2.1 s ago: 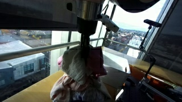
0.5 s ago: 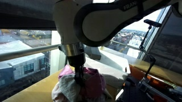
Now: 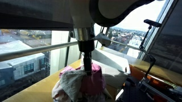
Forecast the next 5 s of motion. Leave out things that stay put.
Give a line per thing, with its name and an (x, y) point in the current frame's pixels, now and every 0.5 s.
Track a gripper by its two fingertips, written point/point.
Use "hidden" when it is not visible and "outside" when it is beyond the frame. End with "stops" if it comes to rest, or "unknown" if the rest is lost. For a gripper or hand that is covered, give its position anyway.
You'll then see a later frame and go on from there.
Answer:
grey knitted towel: (72, 84) (72, 85) (73, 86) (73, 86) (73, 86) (73, 86) (73, 86) (73, 86) (73, 86) (71, 88) (66, 95)
pink cloth: (86, 80) (85, 83) (85, 83) (85, 83) (85, 83) (85, 83) (85, 83) (85, 83) (85, 83) (83, 83) (77, 84)
gripper: (89, 66)/(89, 75) (107, 55)/(112, 63) (115, 37)/(120, 41) (115, 34)/(119, 37) (115, 34)/(119, 37) (115, 34)/(119, 37) (114, 35)/(119, 38) (108, 52)/(115, 61) (94, 69)/(104, 88) (74, 76)/(83, 96) (69, 101)/outside

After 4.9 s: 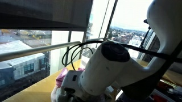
grey knitted towel: (67, 94) (64, 98) (65, 98) (70, 95) (81, 83) (100, 56) (120, 30) (138, 5) (134, 0) (131, 1) (122, 10)
dark blue garment: hidden hidden hidden hidden (85, 96) (94, 84) (103, 71) (112, 59) (124, 50) (119, 51) (111, 52)
peach cloth: (61, 91) (60, 92) (60, 92) (60, 92) (63, 91) (63, 89) (64, 87) (65, 84) stops
gripper: (71, 97)/outside outside outside outside (86, 90)/(86, 90) (99, 54)/(99, 54) (119, 12)/(119, 12) outside outside outside outside

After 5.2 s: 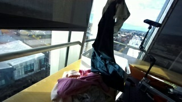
grey knitted towel: (119, 15) (112, 33) (109, 51) hidden hidden hidden hidden hidden hidden hidden hidden
pink cloth: (80, 83) (80, 83) (80, 83) (80, 83) (80, 83) (80, 83) (80, 83) (80, 84) (80, 82) (84, 73) (93, 55)
dark blue garment: (107, 52) (105, 61) (107, 70) (109, 74) (109, 74) (109, 74) (109, 74) (109, 76) (109, 76) (110, 76) (113, 69)
peach cloth: (65, 84) (65, 84) (65, 84) (65, 84) (65, 84) (65, 84) (65, 84) (64, 84) (64, 83) (68, 78) (77, 67)
light checked shirt: (88, 96) (88, 96) (88, 96) (88, 96) (88, 96) (88, 96) (88, 96) (86, 97) (85, 95) (84, 90) (86, 82)
gripper: (113, 6)/(113, 6) (108, 25)/(108, 25) (108, 39)/(109, 41) (107, 42)/(110, 49) (98, 54)/(104, 65) (91, 66)/(99, 78) (89, 73)/(97, 85) (89, 80)/(95, 89) (90, 82)/(92, 85) (92, 71)/(93, 73) (100, 53)/(101, 55)

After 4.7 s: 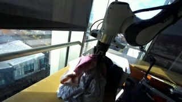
pink cloth: (89, 64) (97, 48) (107, 30) (118, 15) (126, 6) (131, 0) (127, 3) (118, 19) (111, 37) (104, 54) (102, 58)
dark blue garment: (111, 76) (114, 64) (118, 56) (125, 46) (131, 41) (133, 37) (131, 39) (126, 48) (123, 54) (119, 61) (117, 62)
peach cloth: (72, 74) (81, 60) (90, 45) (102, 31) (111, 22) (114, 14) (113, 19) (108, 33) (105, 46) (102, 59) (102, 61)
light checked shirt: (84, 86) (88, 77) (95, 64) (105, 52) (114, 44) (119, 36) (117, 39) (113, 46) (109, 54) (105, 61) (104, 63)
gripper: (95, 62)/(96, 64) (103, 47)/(104, 49) (110, 33)/(111, 35) (123, 17)/(123, 19) (129, 11)/(129, 12) (133, 3)/(133, 4) (130, 9)/(130, 10) (124, 21)/(124, 22) (114, 38)/(114, 39) (108, 47)/(109, 50) (106, 45)/(108, 51)

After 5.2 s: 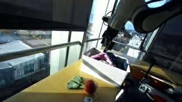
plush radish with green leaves: (82, 85) (82, 85) (82, 85) (83, 85) (85, 85) (87, 85) (88, 87) (83, 80) (90, 65) (107, 45) (112, 41)
gripper: (102, 44)/(104, 51) (84, 63)/(89, 76) (78, 78)/(81, 90) (80, 82)/(83, 94) (84, 82)/(88, 93) (86, 86)/(88, 92) (87, 88)/(87, 89) (84, 84)/(85, 85) (89, 56)/(90, 57) (107, 41)/(107, 41) (113, 56)/(114, 56)

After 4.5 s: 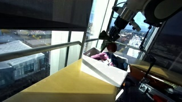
plush radish with green leaves: (108, 43) (112, 41) (116, 39) (120, 38) (119, 45) (116, 58) (115, 64) (116, 66) stops
gripper: (108, 41)/(108, 42) (114, 57)/(114, 57) (115, 53)/(115, 54) (121, 35)/(121, 35) (120, 41)/(121, 42) (116, 59)/(116, 60) (114, 68)/(115, 70) (114, 58)/(118, 65) (117, 48)/(122, 57) (116, 54)/(123, 64) (116, 54)/(123, 64)

